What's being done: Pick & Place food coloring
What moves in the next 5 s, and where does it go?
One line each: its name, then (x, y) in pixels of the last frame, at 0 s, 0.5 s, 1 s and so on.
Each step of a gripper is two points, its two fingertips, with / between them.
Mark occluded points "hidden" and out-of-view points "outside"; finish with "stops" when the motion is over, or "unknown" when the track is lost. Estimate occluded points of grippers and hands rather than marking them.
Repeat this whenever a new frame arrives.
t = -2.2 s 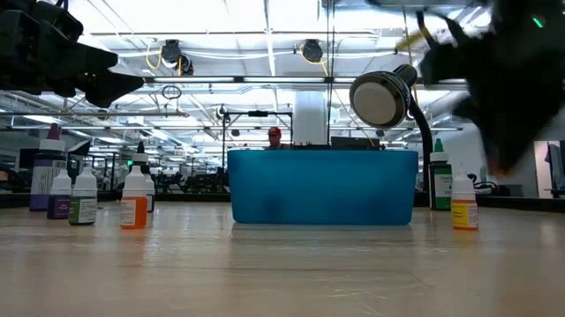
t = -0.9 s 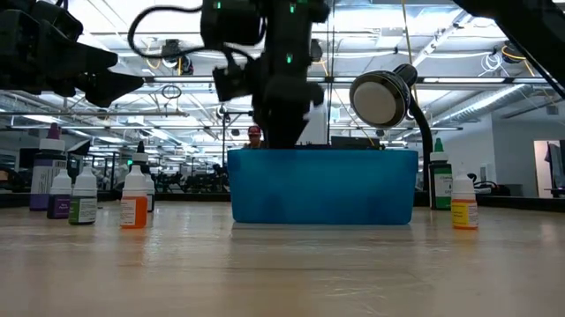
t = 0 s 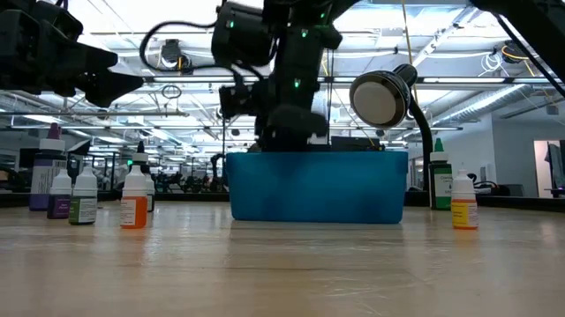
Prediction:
small yellow food coloring bottle: (464, 202) (464, 202) (464, 202) (466, 202) (471, 203) (465, 183) (413, 129) (306, 69) hidden hidden hidden
robot's right gripper: (279, 196)/(275, 192) (308, 104)/(304, 107) (438, 89)/(414, 96) (482, 183)/(454, 182) (485, 223)/(458, 218) (473, 222)/(457, 219) (400, 86)/(394, 88) (307, 89)/(305, 90) (308, 183)/(306, 182) (316, 208)/(313, 206) (306, 175)/(299, 173)

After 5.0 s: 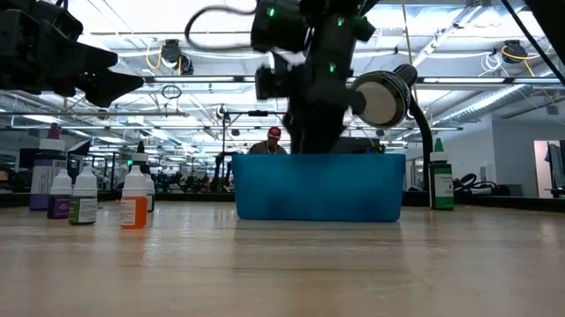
robot's left gripper: (146, 79)/(121, 58) (146, 79)/(121, 58) (146, 79)/(121, 58) (146, 79)/(121, 58) (146, 79)/(121, 57) (146, 79)/(121, 58) (146, 79)/(121, 57) (146, 64)/(121, 41) (149, 100)/(144, 71) (167, 133)/(166, 122) (149, 183)/(140, 188)
robot's right gripper: (306, 175)/(299, 173) (324, 19)/(324, 33) outside (439, 48)/(425, 62) (459, 39)/(442, 52) (470, 38)/(452, 50) (462, 69)/(445, 79) (460, 58)/(443, 69) stops

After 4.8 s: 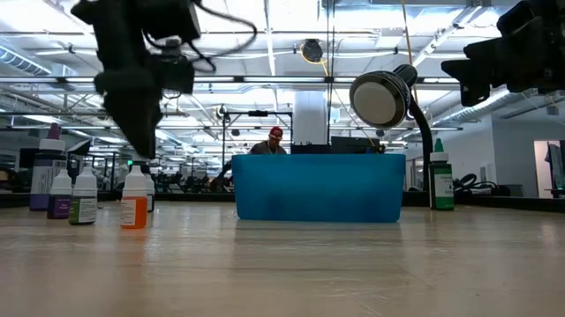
small dark food coloring bottle: (147, 193) (147, 193) (147, 193) (145, 193) (189, 131) (242, 120) hidden hidden hidden hidden hidden
blue plastic bin: (319, 188) (319, 188) (319, 188) (319, 188) (319, 188) (319, 188) (319, 188) (316, 187) (313, 187) (310, 187) (301, 187)
robot's left gripper: (160, 162)/(155, 161) (155, 201)/(144, 211) (159, 207)/(148, 218) (155, 211)/(150, 215) (182, 157)/(179, 158) (260, 116)/(257, 116) (267, 172)/(262, 172) (270, 183)/(266, 184) (267, 195)/(263, 195) (267, 196)/(263, 196) (261, 211)/(257, 211)

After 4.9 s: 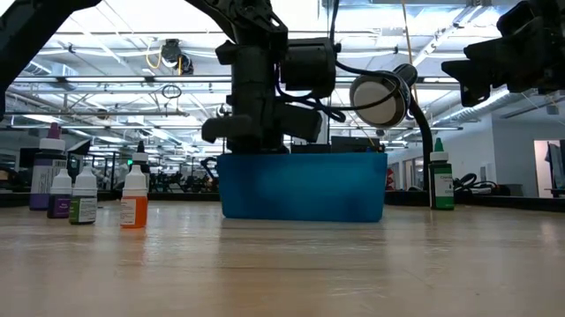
small purple food coloring bottle: (60, 195) (60, 195) (60, 195) (60, 195) (60, 195) (60, 195) (60, 195) (60, 195) (60, 195) (141, 118) (245, 94)
robot's left gripper: (261, 211)/(257, 211) (263, 209)/(251, 211) (266, 160)/(255, 161) (189, 124)/(184, 118) (117, 168)/(110, 171) (83, 190)/(81, 192) (71, 211)/(70, 211) (69, 212)/(69, 213) (70, 212)/(70, 212) (143, 142)/(143, 140) (268, 78)/(268, 75)

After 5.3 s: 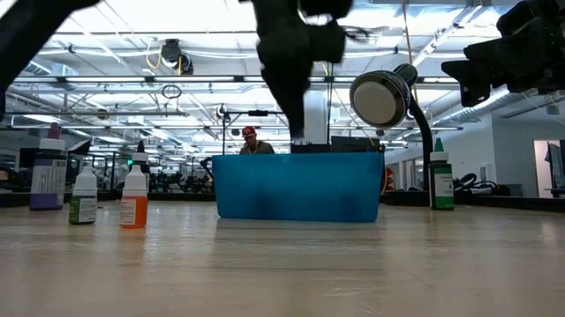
small green food coloring bottle: (84, 197) (84, 197) (84, 197) (84, 197) (84, 197) (84, 197) (84, 197) (84, 197) (84, 197) (91, 192) (145, 140)
robot's left gripper: (303, 129)/(302, 128) (307, 177)/(306, 177) (297, 199)/(297, 200) (299, 199)/(298, 201) (302, 154)/(301, 153) (216, 110)/(214, 106) (133, 139)/(128, 134) (96, 183)/(86, 185) (93, 222)/(85, 226) (95, 227)/(87, 230) (130, 175)/(126, 174)

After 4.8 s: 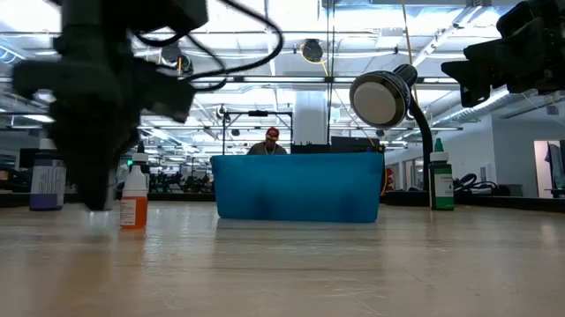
small green food coloring bottle: (101, 184) (211, 73) (244, 100) hidden hidden hidden hidden hidden hidden hidden hidden
robot's left gripper: (106, 214)/(102, 215) (217, 97)/(216, 96) (251, 119)/(252, 118) (260, 151)/(260, 151) (266, 170)/(266, 170) (263, 187)/(262, 188) (251, 205)/(250, 206) (251, 202)/(250, 204) (249, 157)/(247, 155) (213, 109)/(200, 96) (158, 159)/(140, 166)

